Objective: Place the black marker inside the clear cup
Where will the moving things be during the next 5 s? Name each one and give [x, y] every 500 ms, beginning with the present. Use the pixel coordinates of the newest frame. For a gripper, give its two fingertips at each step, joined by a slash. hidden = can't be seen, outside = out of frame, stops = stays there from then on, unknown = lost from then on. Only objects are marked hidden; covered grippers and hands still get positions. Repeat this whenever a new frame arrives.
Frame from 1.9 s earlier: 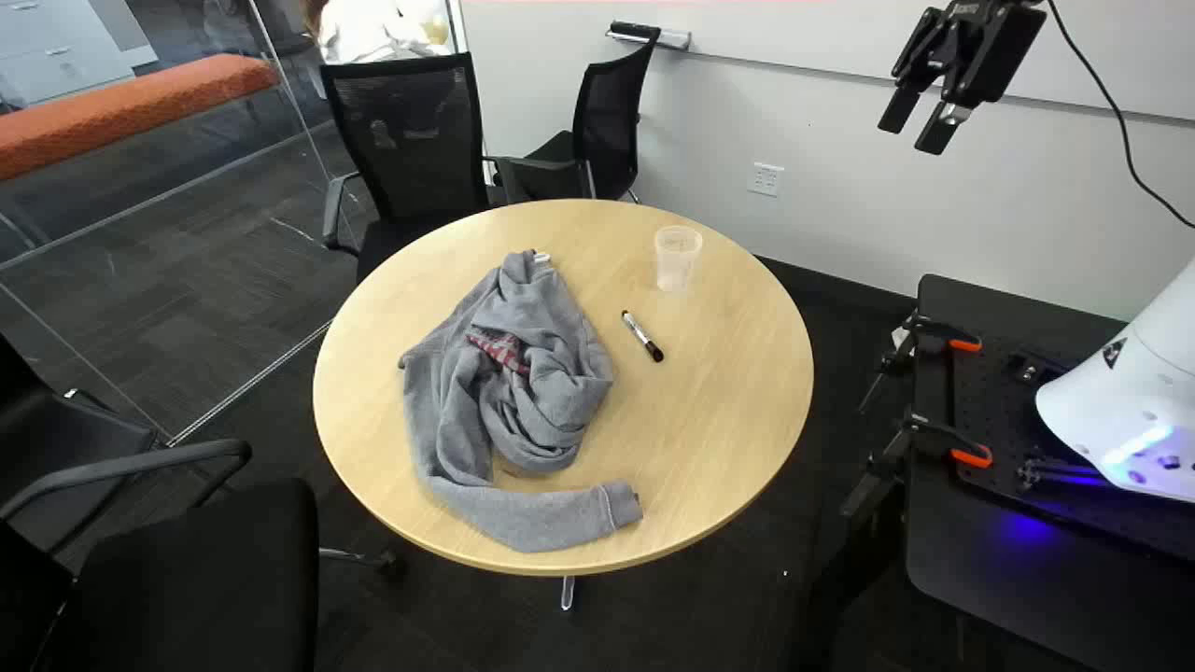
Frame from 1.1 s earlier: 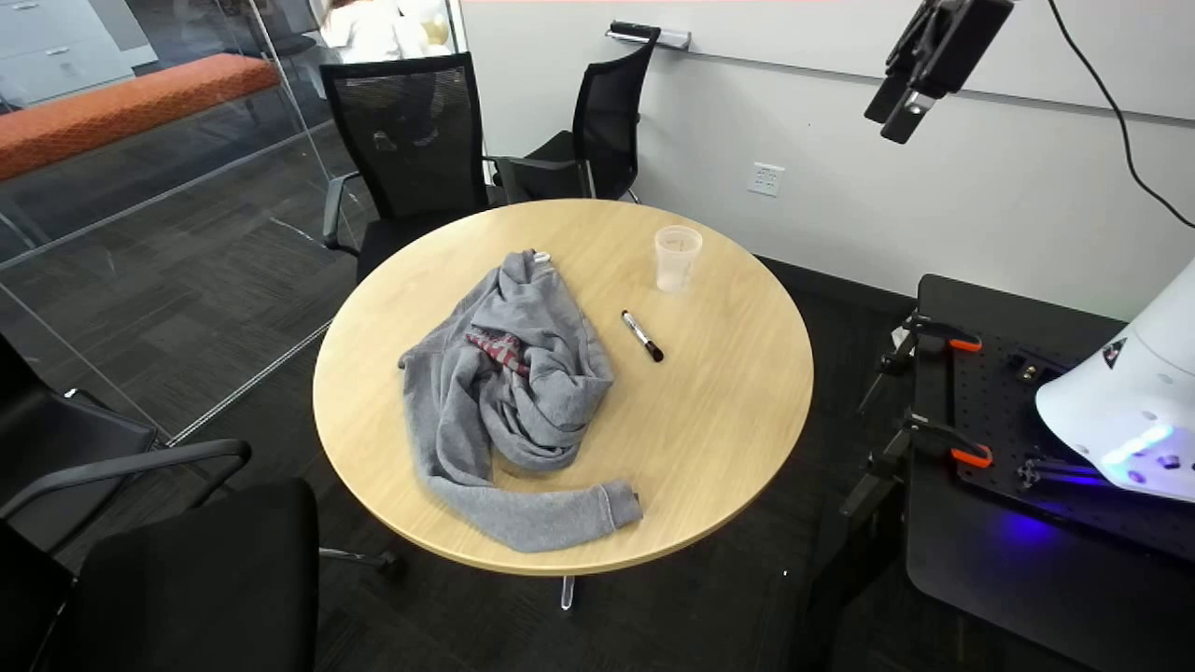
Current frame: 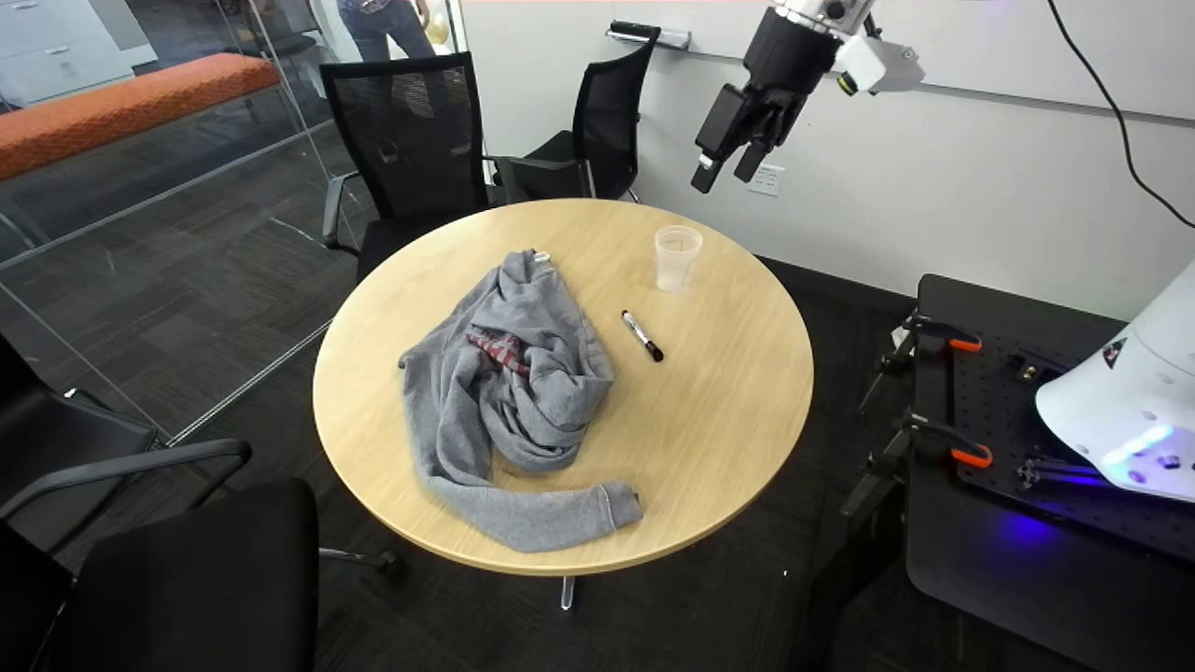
gripper: [740, 175]/[702, 185] [705, 214]/[664, 225] [686, 244]/[644, 256] [675, 271]/[633, 284] [676, 283]/[635, 296] [674, 284]/[633, 297] [659, 292]/[620, 304] [656, 313]/[617, 326] [658, 322]/[619, 334] [651, 332]/[626, 339] [641, 334]/[633, 336]

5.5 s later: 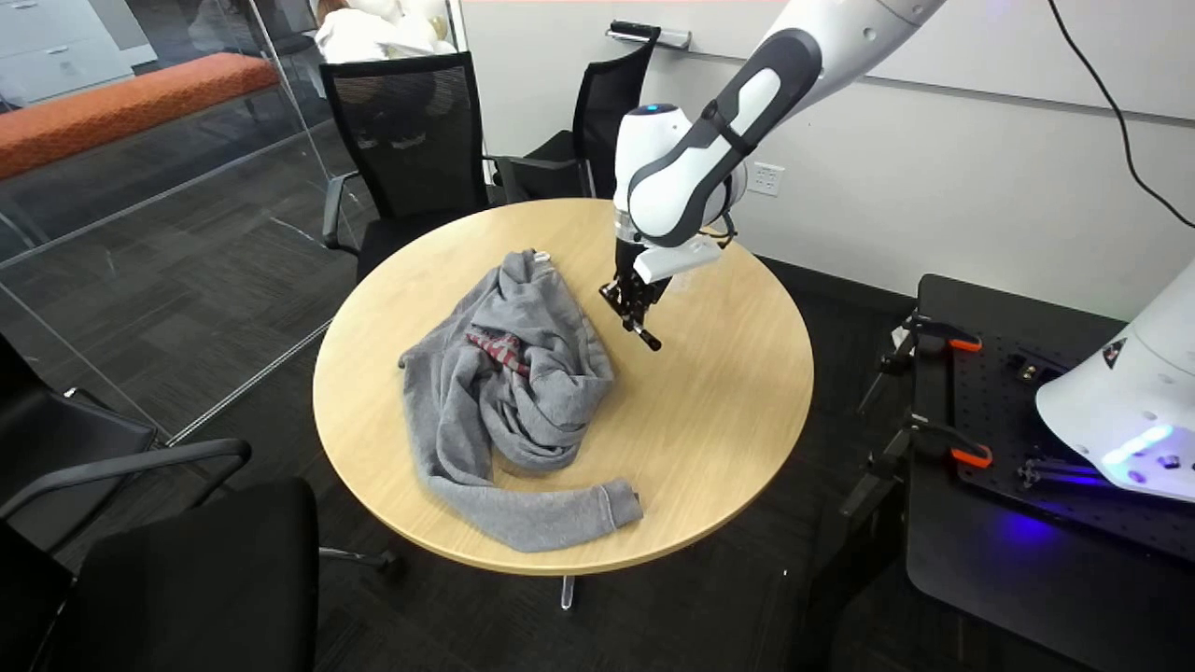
black marker: [637, 327] [667, 285] [675, 253] [678, 251] [678, 246] [686, 235] [702, 213] [710, 200] hidden hidden [680, 230]
gripper: [637, 323]/[629, 326] [669, 280]/[662, 285] [677, 250]/[669, 254] [680, 247]/[671, 251] [683, 246]/[672, 247] [691, 233]/[682, 231] [713, 209]/[705, 206] [734, 186]/[728, 181] [719, 176]/[712, 171] [694, 189]/[687, 185] [695, 206]/[688, 203]

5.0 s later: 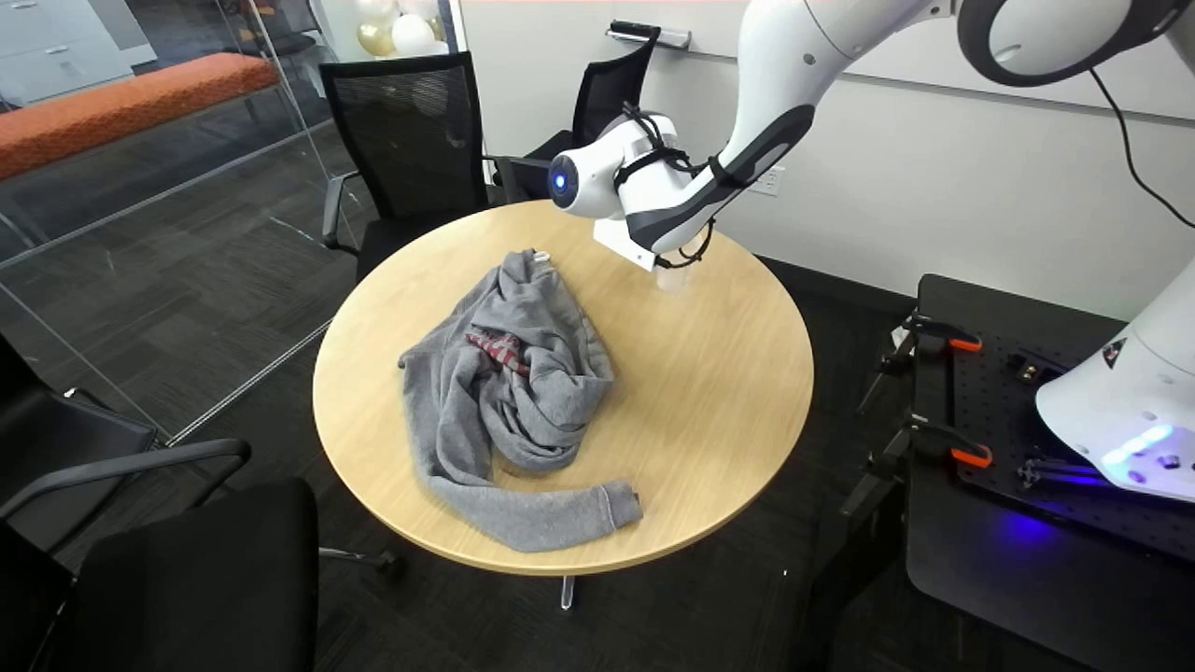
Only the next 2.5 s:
black marker: [680, 230] [678, 240] [676, 250] [674, 259] stops
gripper: [695, 206]/[688, 203] [691, 218]/[683, 215] [693, 230]/[669, 222] [691, 219]/[656, 205] [703, 198]/[667, 180] [743, 182]/[704, 161]

